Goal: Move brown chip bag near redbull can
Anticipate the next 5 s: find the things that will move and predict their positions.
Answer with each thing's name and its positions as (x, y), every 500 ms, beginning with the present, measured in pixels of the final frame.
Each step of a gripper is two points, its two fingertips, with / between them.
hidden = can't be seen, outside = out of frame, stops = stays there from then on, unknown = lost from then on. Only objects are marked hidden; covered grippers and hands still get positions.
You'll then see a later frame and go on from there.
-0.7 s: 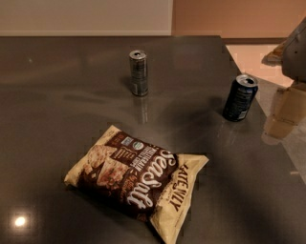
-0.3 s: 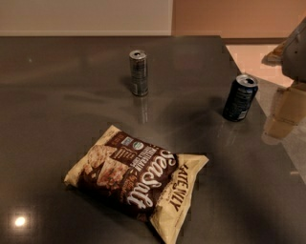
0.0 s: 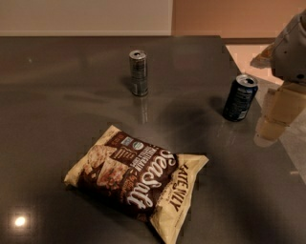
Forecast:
brown chip bag: (139, 178) (139, 178) (139, 178) (139, 178) (139, 178) (139, 178) (135, 173) (131, 165) (131, 152) (135, 133) (140, 117)
robot gripper: (262, 143)/(252, 64) (234, 164)/(221, 81) (207, 190)/(193, 102) (188, 211)/(175, 119) (175, 222)/(164, 132) (166, 226)/(157, 142) (162, 211)/(156, 156) (160, 189)/(158, 166) (159, 164)/(158, 148) (158, 140)/(158, 125) (161, 122)/(161, 109)

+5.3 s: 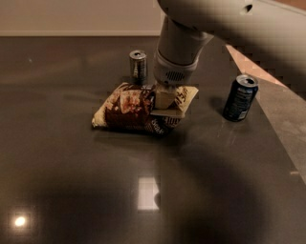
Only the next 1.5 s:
robot gripper: (163, 113)/(163, 100) (166, 108)/(165, 96) (164, 117)/(164, 90) (162, 126)/(163, 84)

